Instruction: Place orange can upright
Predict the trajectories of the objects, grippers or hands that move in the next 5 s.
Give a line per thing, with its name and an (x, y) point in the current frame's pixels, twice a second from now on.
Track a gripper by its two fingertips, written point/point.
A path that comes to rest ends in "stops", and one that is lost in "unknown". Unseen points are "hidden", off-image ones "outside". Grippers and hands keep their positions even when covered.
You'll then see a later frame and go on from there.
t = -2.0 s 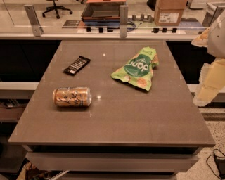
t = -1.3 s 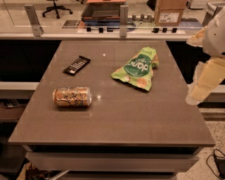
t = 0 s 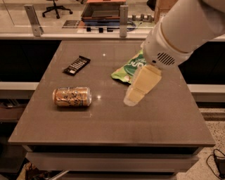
robot gripper: (129, 103)/(142, 46) (110, 98)/(123, 41) (96, 93)/(106, 39) (85, 92)/(92, 39) (80, 96)/(84, 42) (76, 99)/(77, 45) (71, 101)/(72, 46) (67, 106)/(67, 53) (65, 112)/(65, 59) (65, 112)/(67, 69) (67, 106)/(70, 85)

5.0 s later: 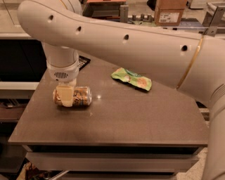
orange can: (72, 96) (72, 95) (72, 95) (76, 92) (79, 87) (80, 82) (76, 80) (70, 88) (66, 94) (70, 91) (78, 83)
robot gripper: (67, 106)/(70, 85) (67, 104)/(70, 87) (67, 104)/(70, 87) (70, 101)/(73, 84) (74, 96)/(76, 78) (75, 91)/(77, 73) (73, 89)/(75, 70) (67, 97)/(69, 78) (62, 103)/(65, 83) (65, 100)/(69, 79) (72, 92)/(76, 70)

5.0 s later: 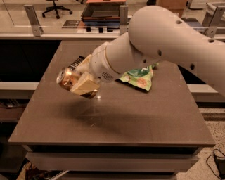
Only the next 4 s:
orange can: (78, 83) (79, 76) (79, 73) (73, 78) (66, 81) (62, 81) (59, 84) (58, 91) (58, 93)
robot gripper: (72, 92)/(76, 70) (75, 84)/(78, 63) (75, 81)/(78, 61) (69, 86)/(74, 65) (62, 89)/(68, 67) (58, 89)/(65, 67) (55, 93)/(63, 72) (54, 99)/(63, 79) (54, 102)/(65, 82)

